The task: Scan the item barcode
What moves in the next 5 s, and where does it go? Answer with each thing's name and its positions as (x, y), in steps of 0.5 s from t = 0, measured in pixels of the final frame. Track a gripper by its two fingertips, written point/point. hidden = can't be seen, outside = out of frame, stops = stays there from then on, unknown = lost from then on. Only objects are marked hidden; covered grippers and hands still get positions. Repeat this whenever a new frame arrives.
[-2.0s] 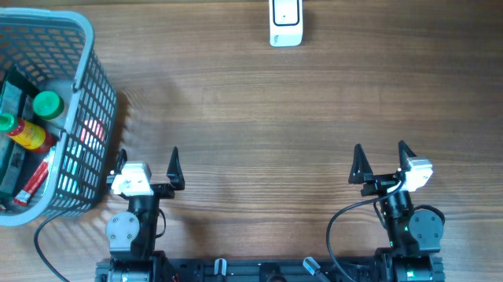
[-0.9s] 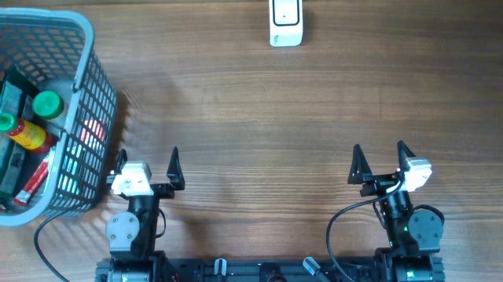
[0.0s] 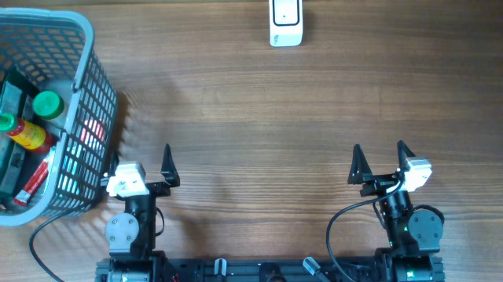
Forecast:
red sauce bottle with yellow label and green cap: (28, 135) (28, 135) (28, 135) (28, 135) hidden (28, 135) (28, 135) (28, 135) (29, 135) (13, 92) (112, 72)
robot's left gripper: (121, 150)/(164, 146) (154, 139)/(197, 156) (130, 112)/(181, 130) (109, 68)/(161, 68) (16, 79)/(61, 44) outside (2, 144)/(8, 104) (14, 138)/(17, 114) (13, 135)/(16, 114) outside (85, 46)/(93, 26)

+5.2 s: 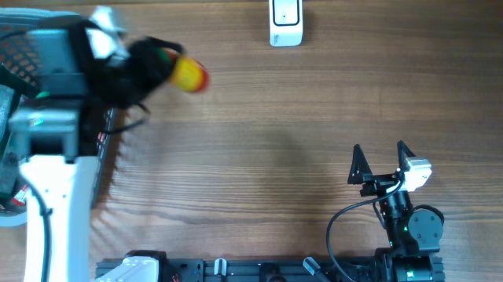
red sauce bottle with yellow label and green cap: (183, 71) (216, 85) (250, 98) (283, 111) (285, 115) stops
robot's left gripper: (163, 63)/(180, 51) (246, 93)/(269, 95) (277, 103)/(297, 108) (285, 99)/(305, 102) (276, 105)/(313, 107) (211, 13)/(267, 6) outside/(11, 23) (17, 115)/(38, 78) (38, 117)/(58, 85) (48, 117)/(63, 93) (52, 116)/(62, 99)

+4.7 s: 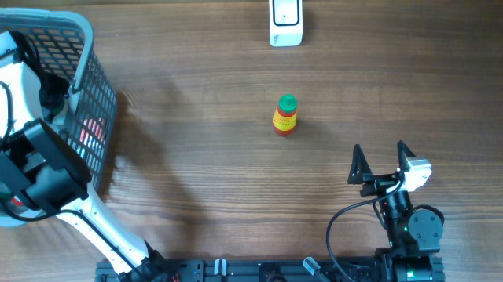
small jar with green lid: (56, 108) (54, 102) (115, 88) (175, 74) (214, 80) (235, 97) (247, 105) (247, 109) stops
robot's left gripper: (51, 114)/(61, 96) (44, 112)/(56, 93) outside/(10, 15) (151, 39)/(173, 26) (202, 80)/(223, 73) (231, 91)/(250, 86) (242, 111)/(260, 107) (227, 110)/(263, 99) (71, 69)/(104, 27) (24, 145)/(30, 100) (60, 159)/(68, 124)

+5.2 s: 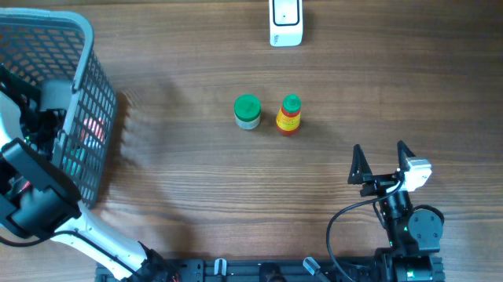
teal packet: (68, 168) (64, 160) (51, 133) (39, 107) (140, 100) (226, 141) (240, 159) stops
robot's left gripper: (61, 162)/(69, 131) (65, 173)/(71, 154) (68, 167)/(68, 166) outside (134, 77)/(134, 77) (230, 124)/(231, 124) (236, 145)/(257, 138) (197, 84)/(239, 67) outside/(18, 28) (37, 136)/(37, 99) (74, 145)/(74, 113)

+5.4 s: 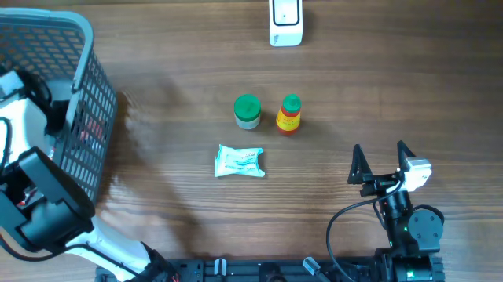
small pink and white packet: (91, 132) (85, 110) (79, 89) (73, 67) hidden hidden hidden (278, 153) stops
robot's left gripper: (89, 139)/(92, 114) (93, 135)/(94, 133) (49, 115)/(49, 110) (78, 75)/(80, 69) (231, 124)/(234, 122) (281, 153)/(288, 151) (248, 130)/(287, 117) (62, 72)/(90, 26) (1, 155)/outside (36, 170)/(35, 133) (44, 186)/(43, 151)

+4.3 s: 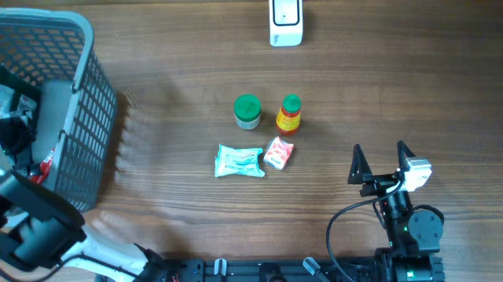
long red stick sachet: (35, 179) (36, 179) (37, 179) (36, 167) (20, 132) (43, 81) (164, 102) (199, 132) (208, 130) stops
robot's left gripper: (35, 167)/(34, 128) (32, 176)/(32, 140) (37, 180)/(37, 169) (35, 176)/(35, 176) (14, 134)/(14, 134) (44, 77)/(44, 77) (172, 92)/(172, 92) (205, 125)/(205, 125) (207, 119)/(207, 119) (202, 123)/(222, 107) (133, 48)/(174, 27)

